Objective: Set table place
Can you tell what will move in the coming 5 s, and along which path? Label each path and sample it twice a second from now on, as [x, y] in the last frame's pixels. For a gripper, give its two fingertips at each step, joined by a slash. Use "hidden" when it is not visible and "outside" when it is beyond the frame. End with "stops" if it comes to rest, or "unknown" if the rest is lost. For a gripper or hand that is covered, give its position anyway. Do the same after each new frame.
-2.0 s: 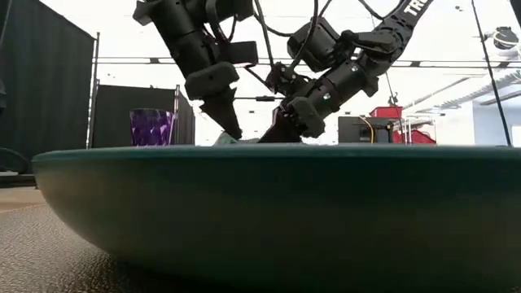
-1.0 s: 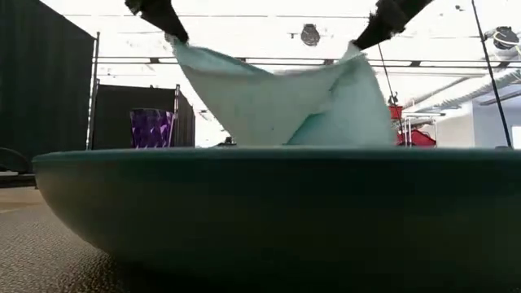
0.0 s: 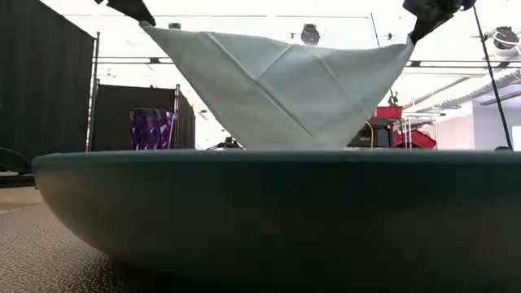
light blue cloth napkin: [281, 90] [284, 127] [265, 144] [236, 153] [195, 151] [155, 149] [138, 148] [138, 148] [138, 148] [169, 148] [245, 140]
left gripper: [151, 27]/[155, 24] [148, 37]/[153, 34] [142, 56]/[148, 52] [134, 76]/[139, 73] [114, 96]/[120, 93] [94, 116]/[101, 113] [87, 123]/[94, 121] [88, 123]/[94, 120] [88, 123]/[94, 120] [91, 122]/[98, 120] [111, 120]/[118, 116]
right gripper: [409, 37]/[414, 42] [433, 67]/[441, 71] [440, 107]/[453, 108] [430, 143]/[449, 141] [375, 149]/[392, 148] [321, 155]/[336, 155] [301, 158]/[319, 158] [302, 157]/[322, 157] [300, 164]/[314, 164] [299, 155]/[307, 155] [324, 108]/[331, 109]

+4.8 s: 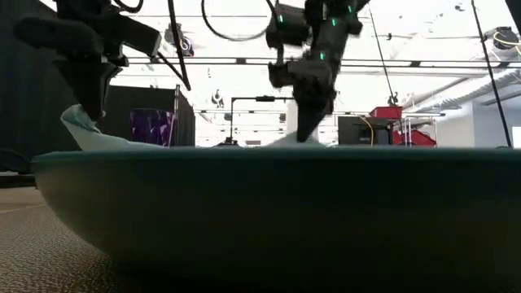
light blue cloth napkin: [199, 148] [313, 127] [383, 134] [374, 140] [366, 145] [366, 145] [366, 145] [366, 145] [366, 145] [372, 138] [394, 106]
left gripper: [94, 122]/[101, 119] [137, 116]/[142, 112] [151, 115]/[157, 112] [155, 116]/[161, 113] [160, 116]/[165, 114] stops
right gripper: [298, 141]/[304, 142] [364, 59]/[371, 59] [468, 91]/[485, 90] [438, 117]/[456, 117] [407, 143]/[427, 145] [394, 135]/[426, 137] [398, 118]/[435, 123] [374, 117]/[401, 126] [393, 134]/[418, 142] [403, 121]/[436, 126] [389, 41]/[404, 50]

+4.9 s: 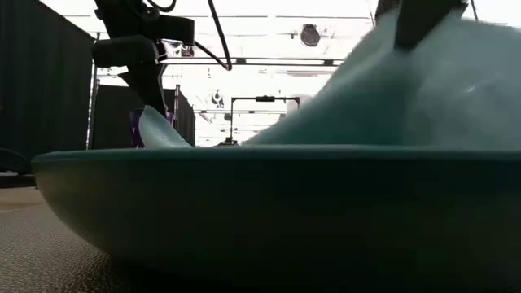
light blue cloth napkin: [395, 106] [390, 106] [388, 106] [395, 107] [395, 110] [395, 110] [411, 100] [399, 104] [395, 106] [395, 110] [395, 115]
teal plate: [297, 216] [297, 216] [297, 216] [297, 216] [297, 216] [297, 216] [310, 183] [305, 207] [303, 215] stops
left gripper: [161, 117]/[167, 115] [161, 116]/[166, 113] [159, 115]/[165, 113] [146, 117]/[152, 114] [110, 116]/[117, 114] [107, 116]/[114, 114] [109, 117]/[115, 115] [111, 117]/[118, 114] [113, 117]/[119, 115] [116, 118]/[122, 115] [120, 118]/[126, 115]
right gripper: [389, 41]/[404, 50] outside outside outside [455, 88]/[497, 87] [444, 107]/[501, 108] [475, 133]/[518, 133] [461, 93]/[514, 93] [401, 98]/[454, 98] [394, 106]/[441, 106] [402, 112]/[442, 112]

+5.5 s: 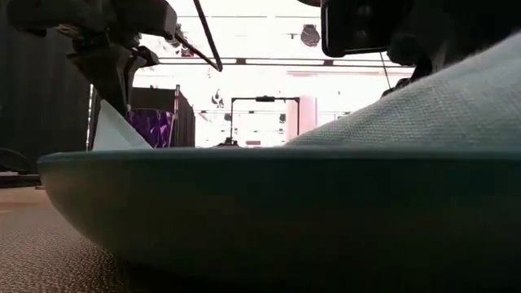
light blue cloth napkin: [395, 120] [395, 119] [385, 117] [376, 117] [358, 108] [330, 91] [316, 95] [305, 104] [309, 103] [313, 102] [318, 106]
left gripper: [124, 119]/[129, 116] [124, 118]/[129, 115] [122, 117]/[127, 113] [155, 101]/[160, 98] [185, 61]/[190, 59] [197, 10]/[203, 10] [203, 13]/[209, 12] [208, 30]/[213, 27] [185, 28]/[190, 25] [161, 26]/[167, 24] [163, 57]/[170, 54]
right gripper: [411, 118]/[444, 118] [397, 112]/[426, 112] [396, 88]/[412, 89] [395, 58]/[403, 60] outside outside outside [370, 0]/[377, 0] outside outside outside

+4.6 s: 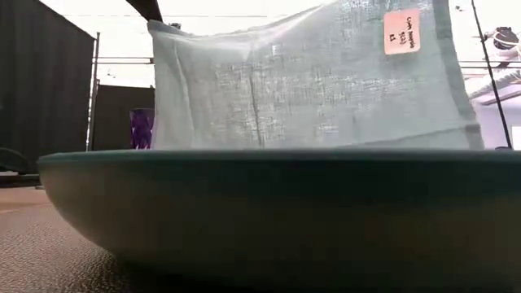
light blue cloth napkin: [313, 102] [319, 107] [342, 120] [346, 137] [323, 147] [309, 153] hidden hidden hidden hidden hidden
left gripper: [156, 26]/[162, 24] [165, 64]/[172, 61] [187, 76]/[194, 72] [202, 104]/[208, 102] [212, 121]/[218, 119] [219, 135]/[225, 134] [222, 146]/[227, 144] [225, 155]/[231, 154] [230, 159]/[238, 157] [234, 158]/[244, 157] [237, 145]/[245, 142]
right gripper: outside outside [448, 35]/[455, 36] [455, 78]/[462, 78] [447, 120]/[454, 120] [442, 146]/[449, 146] [443, 147]/[449, 147] [443, 148]/[450, 148] [442, 148]/[450, 148] [437, 147]/[447, 147] [418, 140]/[427, 140]

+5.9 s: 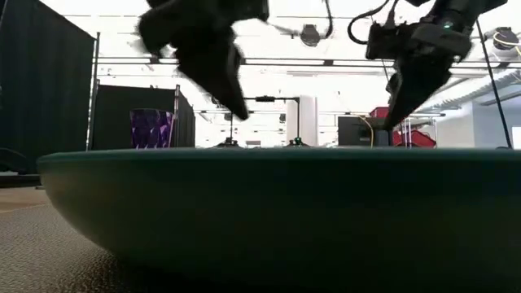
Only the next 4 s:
teal plate: [303, 215] [303, 215] [303, 215] [303, 215] [304, 209] [307, 182] [316, 141] [332, 138] [334, 189]
left gripper: [243, 120]/[247, 116] [257, 141]/[264, 135] [350, 161]/[360, 155] [393, 177]/[404, 167] [428, 190]/[440, 178] [430, 193]/[440, 183] [429, 180]/[437, 171] [437, 176]/[445, 168] [437, 184]/[445, 176]
right gripper: [383, 129]/[390, 129] [455, 152]/[466, 155] [476, 174]/[495, 177] [463, 177]/[479, 179] [451, 179]/[466, 181] [449, 179]/[464, 181] [447, 177]/[461, 179] [444, 174]/[459, 176] [443, 171]/[457, 173]

